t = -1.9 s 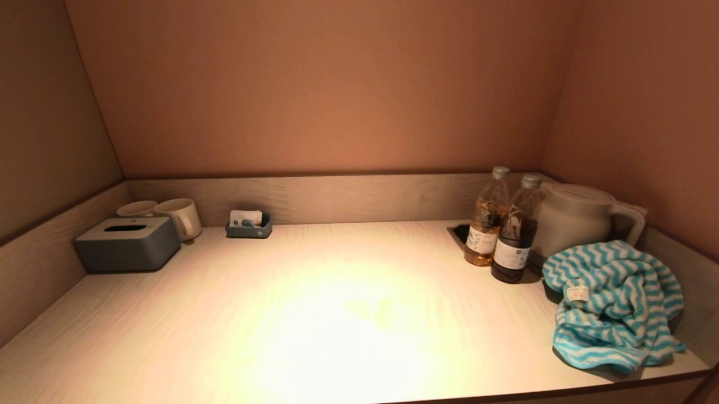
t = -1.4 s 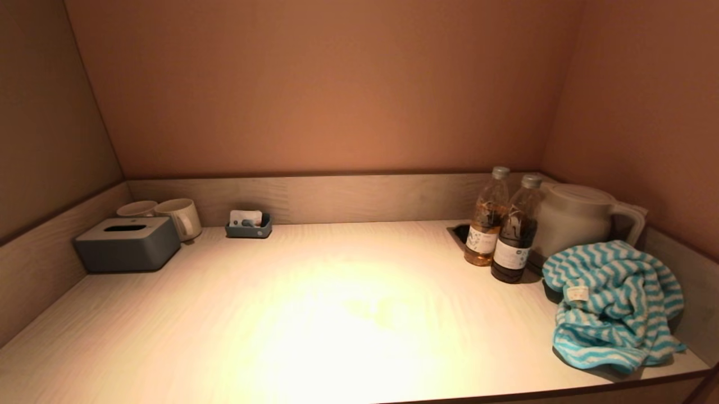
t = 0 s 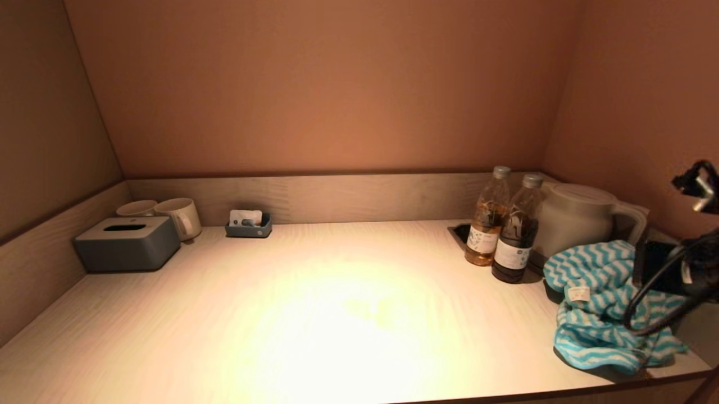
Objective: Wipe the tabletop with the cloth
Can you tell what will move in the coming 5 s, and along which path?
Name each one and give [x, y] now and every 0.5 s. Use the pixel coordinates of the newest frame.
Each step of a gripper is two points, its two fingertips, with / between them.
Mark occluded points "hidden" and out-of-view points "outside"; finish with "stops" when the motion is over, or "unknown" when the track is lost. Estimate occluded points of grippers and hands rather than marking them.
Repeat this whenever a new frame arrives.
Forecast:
blue and white striped cloth: [615, 304] [615, 304] [616, 305] [616, 307] [614, 310] [617, 313] [620, 309] [621, 284] [579, 260] [502, 248] [429, 257]
robot's right gripper: [628, 264]/[629, 264] [606, 264]/[635, 270] [583, 264]/[636, 277] [578, 271]/[636, 287] [567, 288]/[625, 305] [581, 299]/[607, 308] [599, 287]/[608, 291] [608, 263]/[619, 267] [555, 232]/[565, 233] [481, 224]/[490, 223] [410, 234]/[419, 233]

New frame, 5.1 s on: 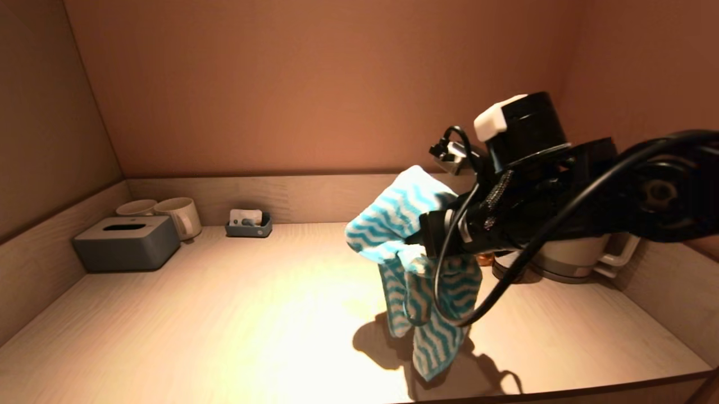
blue and white striped cloth: [419, 258] [369, 293] [350, 310] [333, 323] [327, 320] [393, 303] [428, 330] [368, 356] [331, 339] [353, 320] [419, 307]
robot's right gripper: [403, 237]/[412, 236] [355, 274]/[363, 272] [331, 296]/[339, 293] [304, 328]/[312, 324] [312, 314]/[320, 311] [378, 291]/[385, 290] [396, 321]/[404, 320] [339, 357]/[348, 353] [296, 317]/[305, 314] [342, 304]/[350, 301] [400, 289]/[407, 287]

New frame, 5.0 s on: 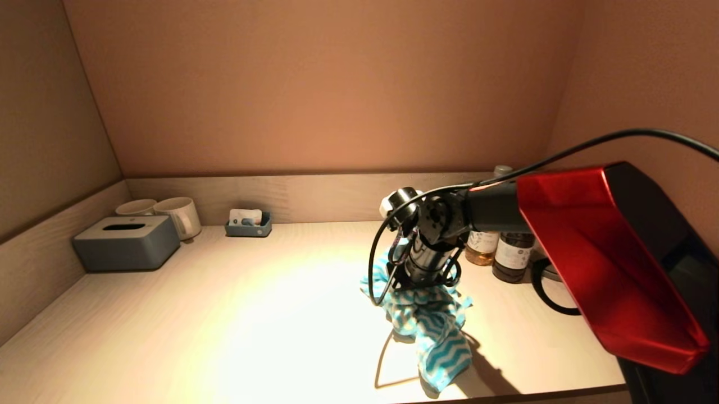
blue and white striped cloth: [419, 307] [402, 343] [370, 347] [338, 347] [330, 315] [371, 284] [399, 300] [380, 325] [345, 338] [394, 270] [477, 233]
robot's right gripper: [400, 289]/[407, 287] [378, 331]/[387, 328] [332, 352]/[340, 347] [309, 335]/[317, 330] [310, 291]/[317, 288] [362, 269]/[369, 268] [389, 274]/[396, 272] [358, 310]/[365, 307] [327, 313]/[336, 309] [354, 256]/[364, 252] [470, 200]/[480, 199]

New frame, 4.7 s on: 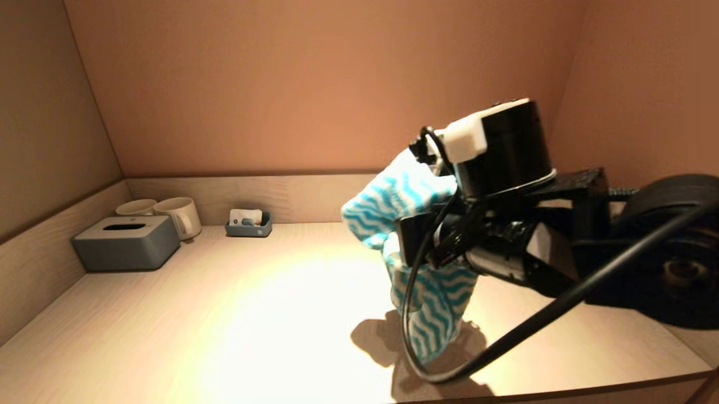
blue and white striped cloth: [417, 238] [530, 229] [613, 237] [639, 270] [639, 289] [631, 294] [628, 296] [634, 302] [630, 305] stops
robot's right gripper: [402, 222]/[413, 220] [530, 195]/[541, 195] [603, 213]/[616, 214] [623, 238]/[635, 239] [619, 263]/[629, 265] [613, 266]/[624, 268] [598, 261]/[644, 269] [610, 227]/[676, 237] [619, 211]/[701, 214] [655, 201]/[697, 199] outside

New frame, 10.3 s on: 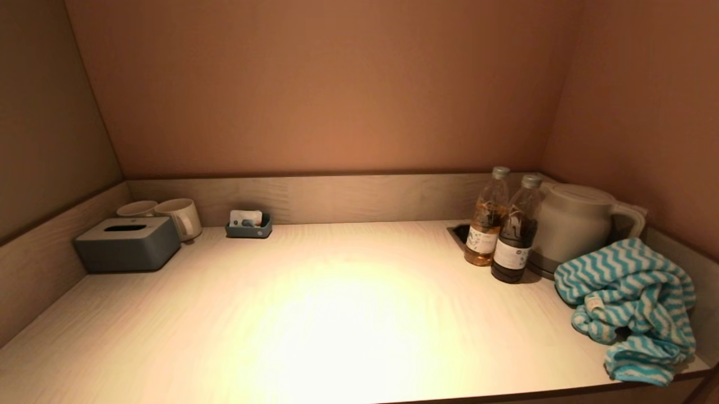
blue and white striped cloth: [629, 305] [619, 327] [610, 342] stops

